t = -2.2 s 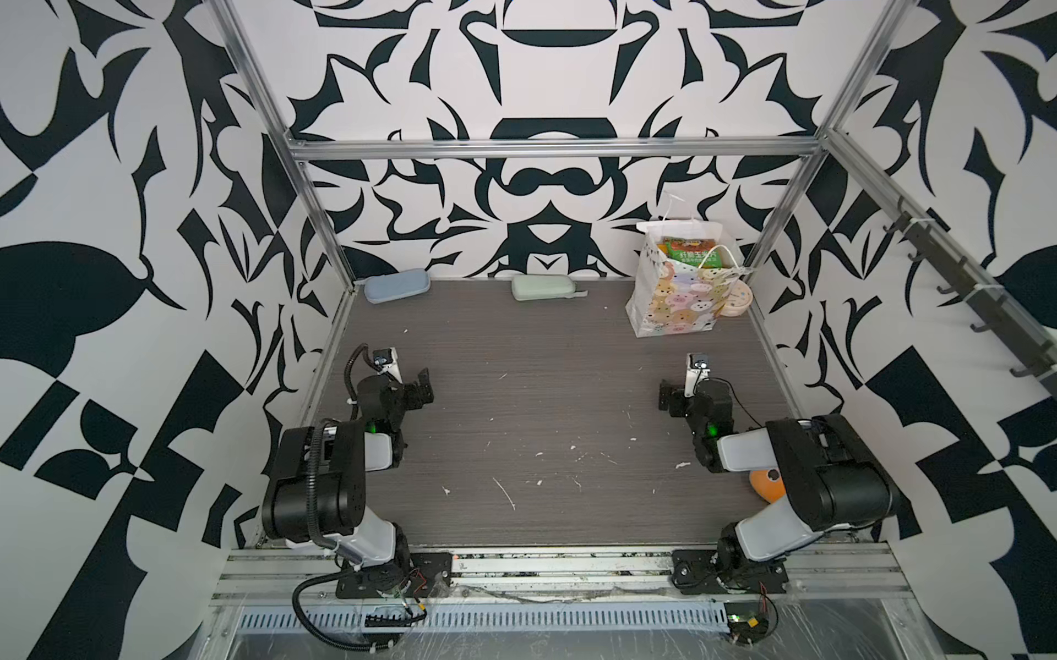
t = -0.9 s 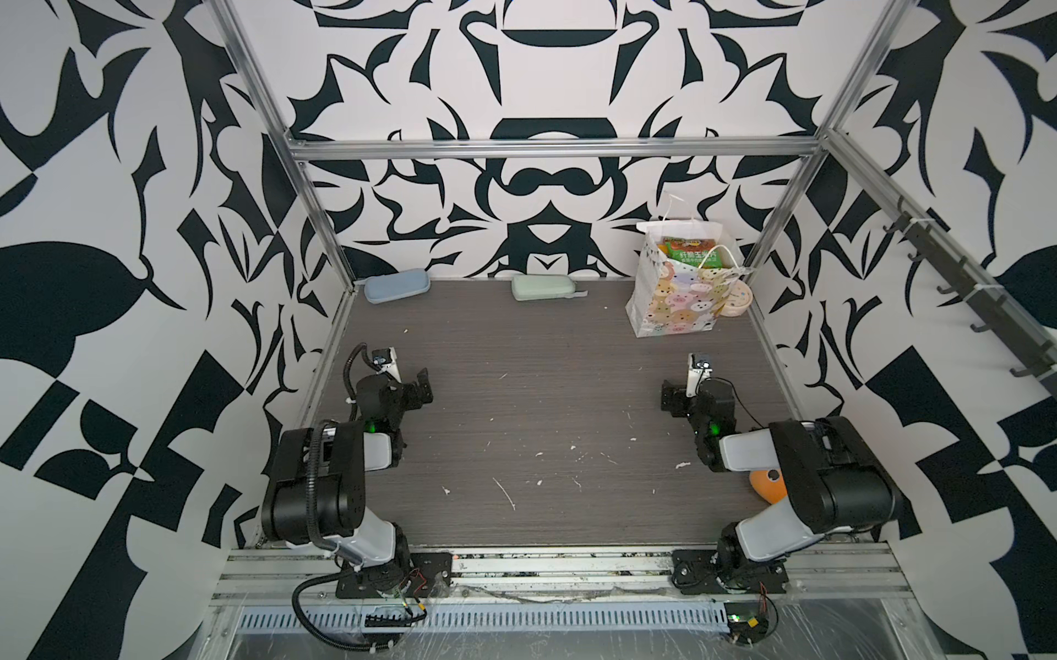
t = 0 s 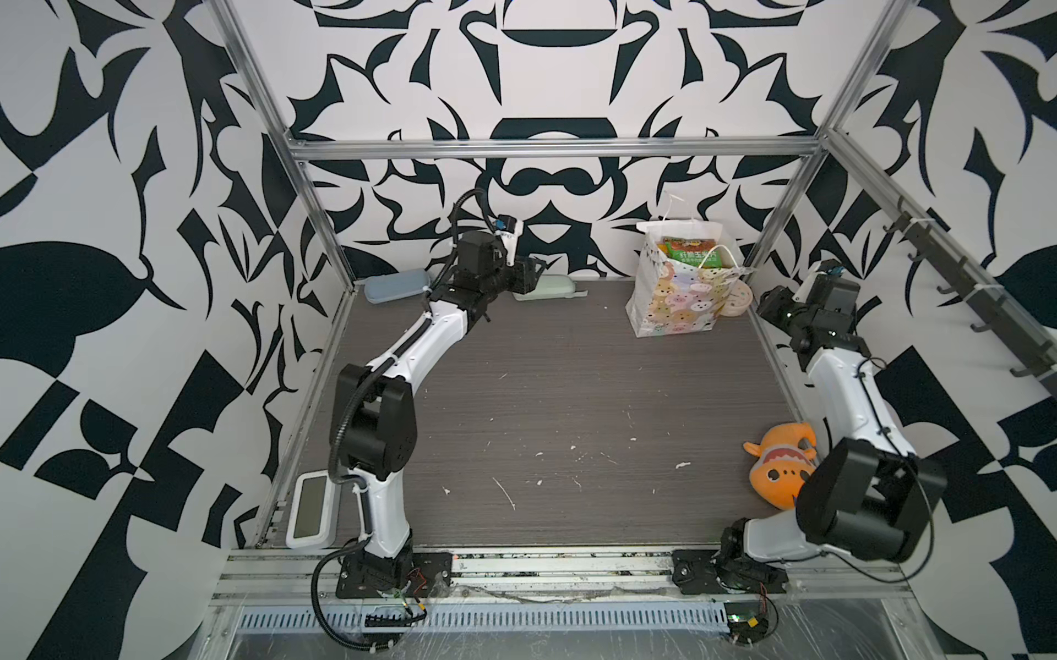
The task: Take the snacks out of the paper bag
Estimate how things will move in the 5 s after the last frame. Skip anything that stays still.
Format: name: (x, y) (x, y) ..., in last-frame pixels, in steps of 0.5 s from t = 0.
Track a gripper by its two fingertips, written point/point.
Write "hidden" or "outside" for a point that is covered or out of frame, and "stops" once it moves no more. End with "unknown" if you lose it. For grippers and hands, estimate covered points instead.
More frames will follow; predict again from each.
patterned paper bag: (682, 282) (682, 282) (681, 282) (672, 284) (636, 295) (607, 307) (577, 320) (548, 331) (520, 338) stops
green snack packet: (690, 269) (690, 269) (690, 269) (680, 271) (646, 280) (616, 294) (586, 309) (555, 321) (525, 325) stops
orange snack packet: (684, 267) (684, 267) (683, 267) (673, 269) (638, 280) (606, 294) (574, 307) (543, 320) (514, 325) stops
robot's left gripper: (525, 260)/(546, 264) (563, 274)/(580, 279) (557, 292)/(574, 296) (545, 297)/(565, 302) (502, 306)/(525, 309) (473, 318)/(497, 317) (462, 338)/(487, 336) (430, 319)/(466, 318) (455, 265)/(488, 277) (467, 240)/(491, 261) (486, 263)/(504, 287)
robot's right gripper: (766, 295)/(783, 306) (759, 276)/(763, 279) (725, 257)/(729, 260) (692, 265)/(696, 268) (651, 278)/(655, 280) (628, 294)/(632, 296) (598, 332)/(602, 335) (589, 328)/(593, 330) (557, 332)/(561, 334) (561, 319)/(567, 319) (581, 325)/(588, 324)

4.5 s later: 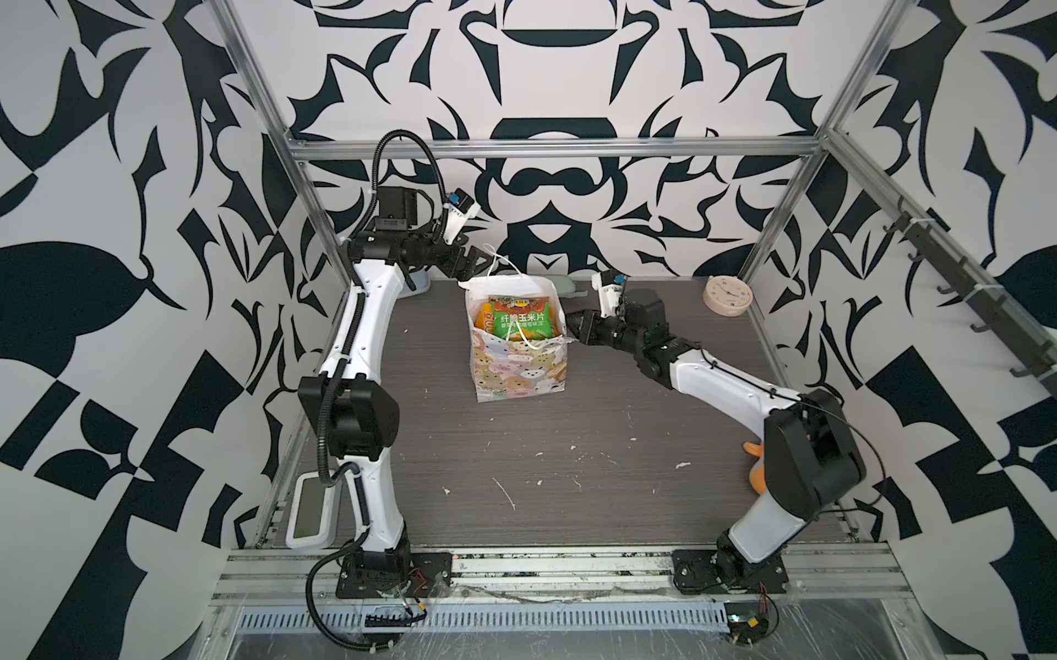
robot's left gripper: (467, 240)/(491, 261) (486, 263)/(504, 287) (504, 284)/(511, 295) (514, 295)/(514, 295) (521, 305)/(522, 306) (510, 301)/(510, 302) (510, 295)/(510, 295) (510, 290)/(510, 291) (513, 294)/(513, 294) stops
robot's right gripper: (561, 319)/(567, 319) (581, 325)/(588, 324) (585, 321)/(593, 321) (589, 361)/(596, 361) (543, 420)/(546, 420) (525, 384)/(528, 385) (514, 372)/(518, 373) (538, 372)/(546, 368) (549, 289)/(561, 281) (524, 318)/(540, 311) (507, 319)/(524, 314)

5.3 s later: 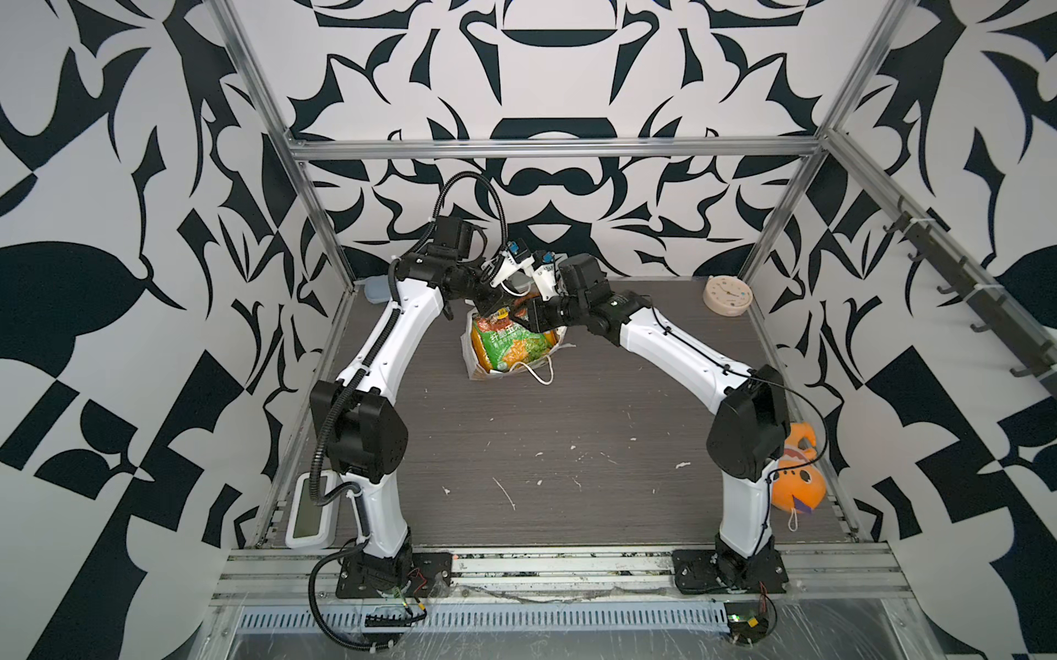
green snack packet: (514, 337) (517, 335) (527, 333) (553, 323) (598, 330) (642, 337) (647, 340) (642, 342) (637, 343) (636, 341) (647, 338)
robot's right gripper: (510, 316)/(519, 313) (520, 310)/(520, 310) (528, 315)/(528, 315) (572, 312)/(572, 312) (674, 289)/(674, 289) (668, 325)/(668, 325) (650, 332)/(650, 332) (646, 322)/(661, 330) (622, 327)/(658, 331) (625, 339)/(659, 341) (638, 335)/(668, 338)

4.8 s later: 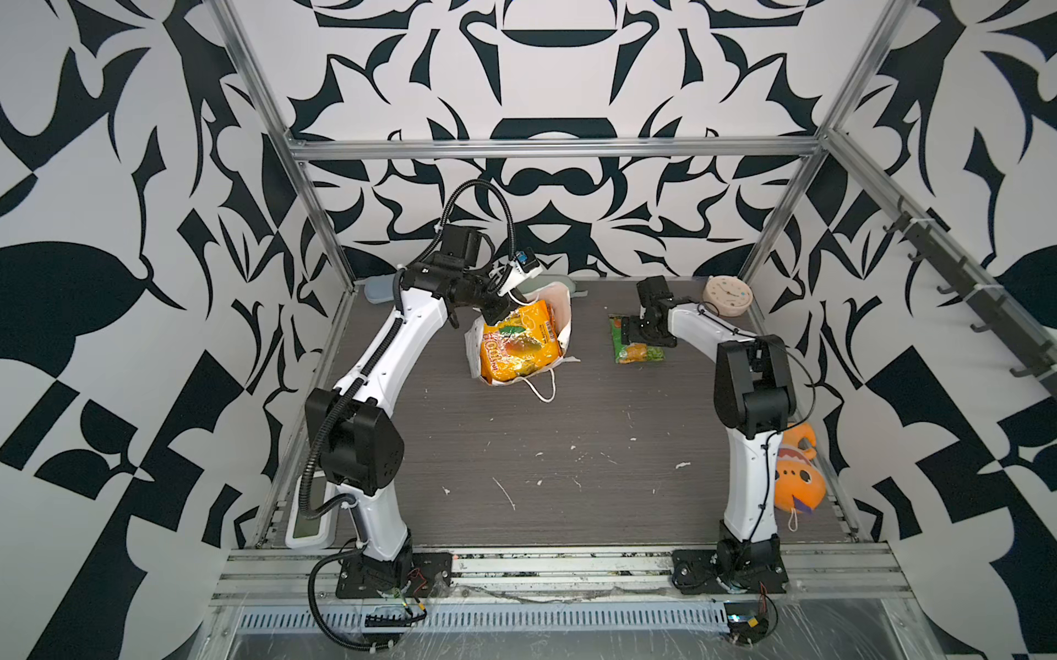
green snack packet: (636, 340) (661, 337) (679, 339) hidden hidden (682, 340) (682, 340) (682, 340) (682, 340) (682, 340) hidden
robot's right gripper: (628, 337)/(659, 339) (657, 337)/(686, 338) (676, 340)/(705, 339) (677, 318)/(709, 322) (557, 315)/(575, 308) (532, 327)/(559, 321) (521, 313)/(557, 309) (525, 313)/(538, 312) (537, 313)/(537, 313) (548, 310)/(548, 310) (554, 285)/(554, 285)

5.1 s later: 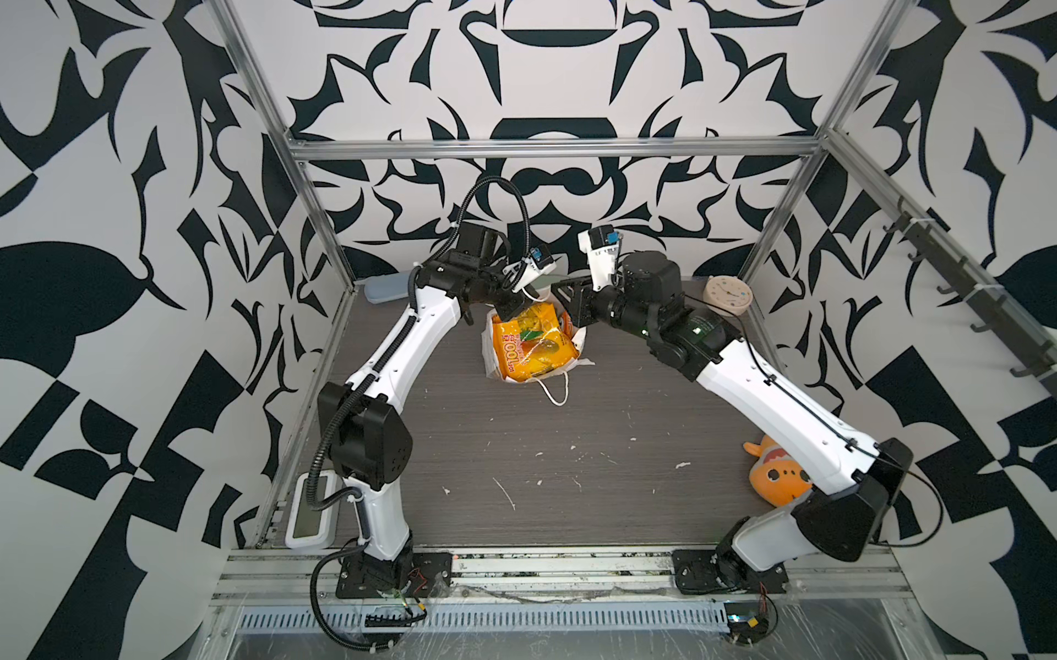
robot's right gripper: (553, 286)/(560, 284) (541, 328)/(563, 321) (524, 333)/(563, 320) (524, 326)/(538, 322) (533, 325)/(533, 325) (533, 330)/(533, 330) (542, 308)/(549, 307) (538, 327)/(563, 322) (534, 337)/(573, 329) (526, 346)/(552, 340) (537, 338)/(537, 338)

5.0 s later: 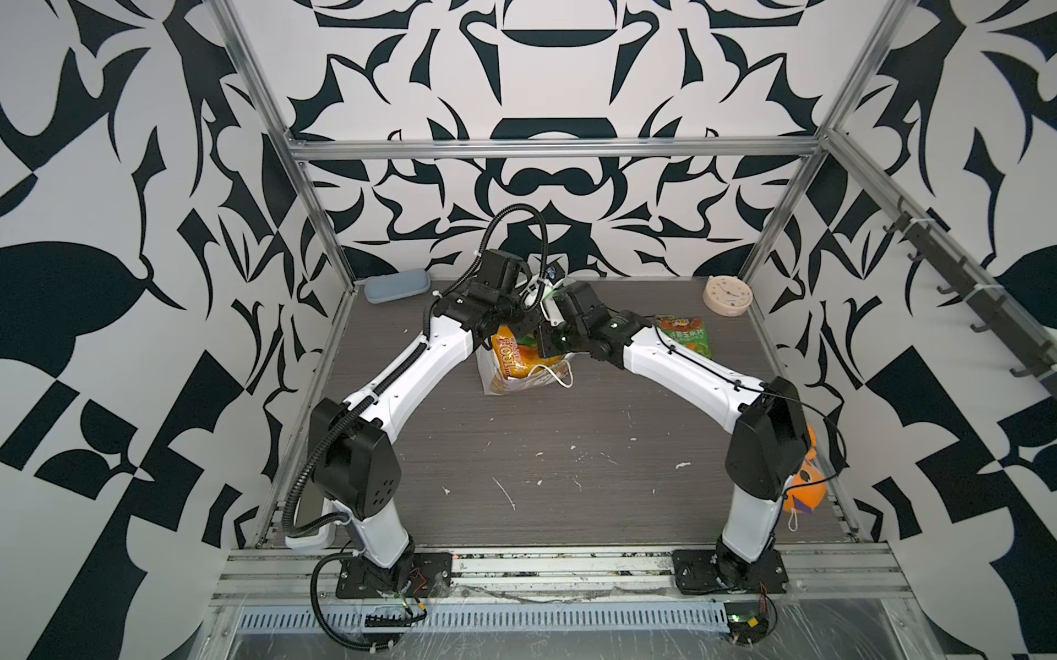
orange snack packet: (527, 346) (510, 323) (533, 355) (538, 357) (542, 359) (542, 363) (540, 370) (561, 386) (617, 402) (611, 390) (611, 391)
robot's left gripper: (538, 304)/(538, 305) (506, 269)/(507, 270) (529, 301)/(529, 302) (540, 323)/(541, 324) (544, 321)/(545, 322) (548, 333)/(549, 333) stops
robot's right gripper: (537, 338)/(537, 338) (512, 295)/(513, 295) (528, 315)/(529, 315) (550, 351)/(562, 348) (541, 341)/(564, 338) (541, 344)/(558, 342) (551, 365)/(551, 364) (576, 381)/(576, 381) (648, 370)/(648, 370) (621, 364)/(659, 367) (594, 395)/(629, 387)

